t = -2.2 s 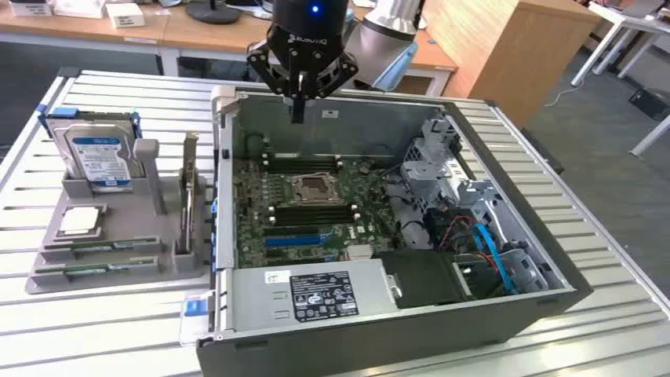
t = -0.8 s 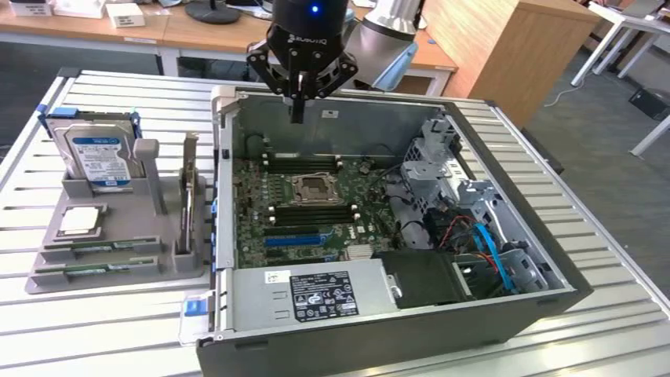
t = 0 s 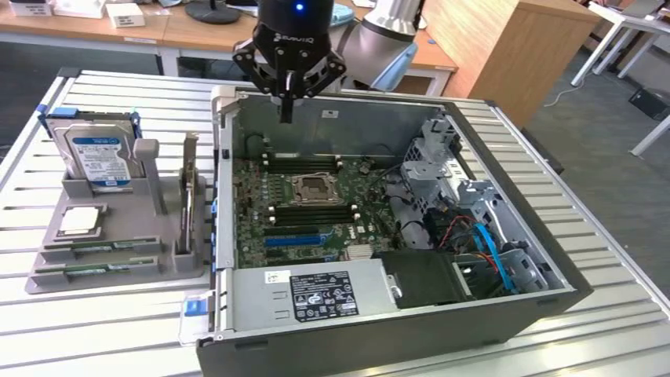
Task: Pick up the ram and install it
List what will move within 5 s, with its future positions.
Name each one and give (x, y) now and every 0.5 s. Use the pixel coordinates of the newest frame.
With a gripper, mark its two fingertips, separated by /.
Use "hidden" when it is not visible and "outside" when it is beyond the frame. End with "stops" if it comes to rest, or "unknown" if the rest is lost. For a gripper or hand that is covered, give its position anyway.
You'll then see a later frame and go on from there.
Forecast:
black two-finger gripper: (283, 121)/(289, 121) (269, 121)/(276, 121) (255, 121)/(262, 121) (242, 121)/(249, 121) (227, 120)/(235, 120) (212, 120)/(220, 120) (197, 119)/(205, 119) (182, 119)/(189, 119) (167, 119)/(174, 119) (152, 118)/(160, 118) (138, 118)/(145, 118)

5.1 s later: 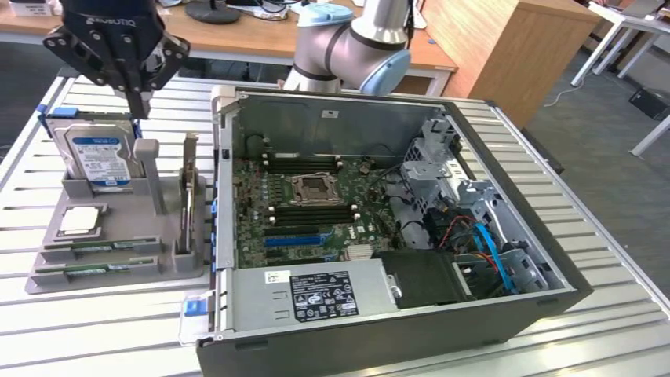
black two-finger gripper: (135, 118)/(142, 118) (122, 118)/(129, 118) (109, 118)/(116, 118) (101, 118)/(108, 118) (95, 118)/(103, 118) (92, 118)/(99, 118) (91, 120)/(99, 120) (91, 121)/(98, 121) (90, 122)/(97, 122) stops

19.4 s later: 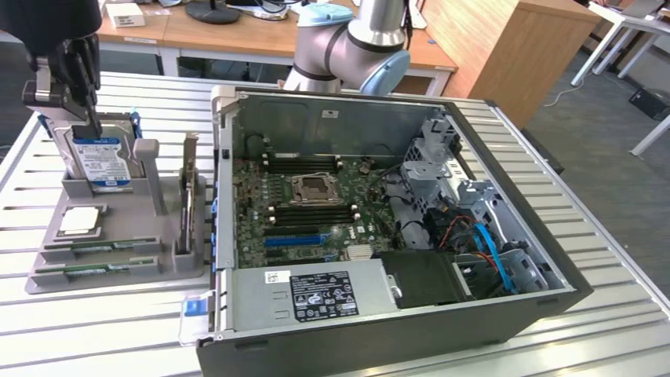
black two-finger gripper: (88, 137)/(90, 132) (86, 142)/(91, 130) (85, 146)/(92, 129) (87, 151)/(93, 134) (90, 157)/(96, 140) (92, 163)/(98, 146) (95, 169)/(100, 152) (97, 175)/(102, 157) (99, 180)/(104, 162) (101, 185)/(106, 167) (103, 190)/(108, 172)

